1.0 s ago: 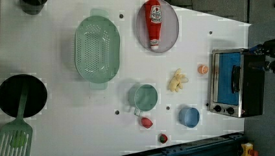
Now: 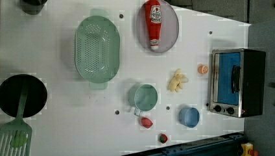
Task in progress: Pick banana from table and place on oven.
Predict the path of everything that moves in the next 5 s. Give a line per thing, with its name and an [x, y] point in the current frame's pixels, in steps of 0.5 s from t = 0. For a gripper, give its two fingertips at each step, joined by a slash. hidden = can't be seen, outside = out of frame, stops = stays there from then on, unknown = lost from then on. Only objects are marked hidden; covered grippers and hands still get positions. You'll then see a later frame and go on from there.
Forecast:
yellow peeled plush banana: [177, 81] [177, 81] [177, 81] [177, 80] [176, 80] [179, 76] [197, 73] [244, 65] [271, 59] [271, 68] [269, 75]
black robot gripper: outside outside [188, 74]/[199, 87] [181, 77]/[191, 89] [173, 82]/[180, 91] [171, 82]/[177, 88] [189, 80]/[194, 86] [234, 74]/[239, 81] [261, 68]/[266, 76] [263, 75]/[268, 81] [264, 80]/[269, 87]

